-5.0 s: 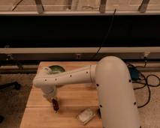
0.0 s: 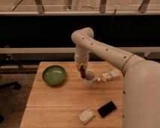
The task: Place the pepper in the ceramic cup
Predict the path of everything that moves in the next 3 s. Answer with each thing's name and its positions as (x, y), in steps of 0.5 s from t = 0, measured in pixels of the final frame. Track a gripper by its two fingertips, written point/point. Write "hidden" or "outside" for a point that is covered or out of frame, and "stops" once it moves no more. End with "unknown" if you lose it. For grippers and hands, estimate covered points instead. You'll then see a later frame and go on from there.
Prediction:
dark red pepper: (83, 72) (84, 72) (84, 72) (85, 72) (86, 72) (86, 72) (87, 73)
robot's right gripper: (82, 72)/(80, 72) (83, 72)/(81, 72) (83, 72)/(82, 72) (84, 72)/(83, 72) (84, 71)/(83, 71) (90, 71)/(80, 71) (95, 71)/(81, 71)

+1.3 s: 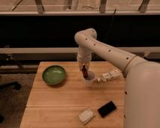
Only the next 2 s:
robot's right gripper: (84, 72)/(82, 72) (84, 72)/(83, 72) (87, 71)/(81, 71) (94, 71)/(80, 71) (96, 72)/(81, 70)

